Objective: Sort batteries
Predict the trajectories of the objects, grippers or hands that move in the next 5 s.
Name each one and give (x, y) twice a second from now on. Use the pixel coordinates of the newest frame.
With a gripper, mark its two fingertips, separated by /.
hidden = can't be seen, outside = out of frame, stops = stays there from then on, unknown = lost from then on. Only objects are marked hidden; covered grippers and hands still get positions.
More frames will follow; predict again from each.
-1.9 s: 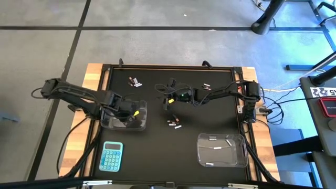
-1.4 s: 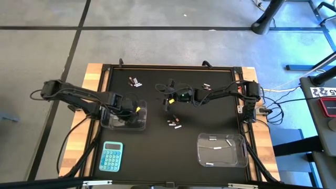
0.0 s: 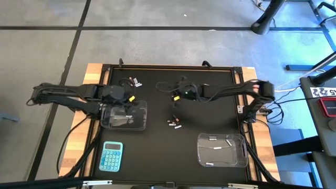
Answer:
black and copper battery: hidden hidden hidden hidden hidden hidden hidden hidden (184, 98) (171, 101) (165, 103)
left gripper: (129, 101)/(130, 110) (144, 96)/(143, 106) (144, 98)/(143, 107) (144, 98)/(143, 107) (144, 98)/(143, 107) (144, 98)/(143, 107) (145, 97)/(144, 107) (146, 97)/(145, 107) (146, 97)/(146, 106) (153, 96)/(154, 105) (162, 96)/(162, 105)
right gripper: (170, 96)/(168, 104) (202, 90)/(198, 98) (204, 90)/(201, 97) (202, 90)/(200, 95) (206, 92)/(204, 96) (204, 93)/(202, 96) (199, 94)/(197, 97) (192, 95)/(191, 98) (186, 96)/(185, 99) (171, 100)/(171, 103) (164, 102)/(164, 104)

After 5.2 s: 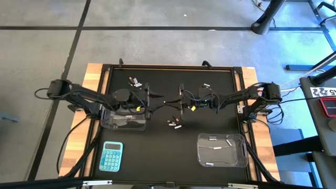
black and copper battery: (165, 102) (164, 102) (163, 101) (162, 101) (150, 108) (137, 115) (127, 121) stops
left gripper: (165, 96)/(165, 105) (164, 97)/(165, 104) (163, 99)/(164, 103) (163, 100)/(163, 102) (150, 107)/(150, 109) (137, 114)/(138, 116) (126, 120)/(127, 122) (125, 118)/(127, 123) (126, 111)/(129, 119) (128, 105)/(130, 113) (128, 103)/(130, 112)
right gripper: (164, 102)/(164, 104) (166, 100)/(165, 104) (167, 98)/(166, 105) (168, 97)/(167, 106) (169, 97)/(168, 106) (171, 98)/(169, 106) (172, 98)/(170, 107) (172, 98)/(170, 107) (176, 98)/(173, 106) (194, 93)/(190, 100) (207, 89)/(203, 95)

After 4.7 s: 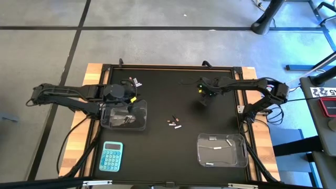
white battery: hidden (209, 91) (209, 91) hidden hidden hidden (192, 95) (183, 96) (181, 102) (181, 104) (180, 106)
left gripper: (128, 103)/(130, 112) (128, 103)/(130, 112) (128, 103)/(130, 112) (128, 103)/(130, 112) (128, 103)/(130, 112) (128, 103)/(130, 112) (128, 103)/(130, 112) (128, 103)/(130, 112) (128, 103)/(130, 112) (132, 102)/(134, 111) (138, 101)/(138, 110)
right gripper: (204, 89)/(200, 97) (209, 88)/(206, 94) (210, 89)/(207, 94) (209, 90)/(206, 94) (206, 91)/(204, 94) (201, 93)/(199, 95) (193, 94)/(192, 97) (184, 95)/(183, 98) (182, 101)/(181, 103) (182, 103)/(181, 106) (182, 105)/(181, 107)

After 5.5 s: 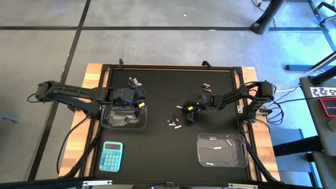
white battery: (180, 107) (167, 109) (163, 110) (163, 110) (166, 111) (177, 115) (191, 121) (204, 127) hidden hidden hidden
left gripper: (143, 100)/(142, 109) (159, 102)/(155, 110) (164, 106)/(161, 113) (164, 108)/(161, 114) (164, 107)/(161, 114) (164, 107)/(160, 113) stops
right gripper: (182, 107)/(181, 109) (169, 108)/(169, 111) (165, 109)/(165, 111) (165, 109)/(164, 112) (167, 109)/(167, 112) (179, 114)/(179, 117) (192, 120)/(193, 123) (206, 126)/(206, 129) (212, 147)/(213, 149) (210, 152)/(211, 154) (207, 154)/(210, 159)

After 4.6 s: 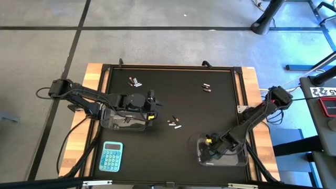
white battery: hidden hidden (208, 158) (205, 157) (202, 160) stops
black and copper battery: (207, 90) (207, 90) (207, 90) (207, 90) hidden (207, 90) (206, 91) (194, 95) (182, 104) (176, 108) (176, 109)
left gripper: (163, 106)/(159, 112) (163, 106)/(159, 112) (163, 106)/(159, 112) (163, 106)/(159, 112) (163, 106)/(159, 112) (163, 106)/(159, 112) (163, 106)/(159, 112) (164, 102)/(159, 110) (171, 99)/(169, 109) (176, 102)/(175, 111) (178, 106)/(177, 112)
right gripper: (209, 152)/(211, 154) (206, 154)/(210, 160) (212, 145)/(217, 151) (203, 107)/(201, 114) (205, 88)/(203, 96) (207, 87)/(205, 93) (206, 89)/(204, 93) (195, 94)/(193, 97) (182, 103)/(181, 106) (176, 107)/(176, 110) (176, 108)/(176, 110)

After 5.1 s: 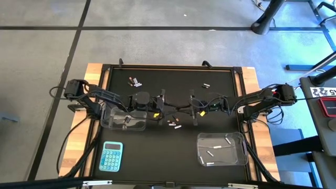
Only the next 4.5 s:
black and copper battery: (176, 109) (174, 109) (152, 107) (136, 119) hidden hidden hidden hidden (136, 122) (136, 123)
left gripper: (178, 106)/(177, 111) (175, 107)/(175, 110) (153, 106)/(152, 109) (136, 117)/(137, 120) (132, 116)/(134, 121) (128, 116)/(131, 122) (126, 114)/(128, 121) (127, 108)/(130, 117) stops
right gripper: (176, 108)/(176, 110) (176, 106)/(176, 110) (178, 98)/(177, 106) (178, 97)/(177, 104) (178, 97)/(177, 104) (178, 97)/(177, 104) (180, 96)/(179, 103) (192, 90)/(190, 98) (200, 87)/(197, 94) (203, 86)/(200, 92)

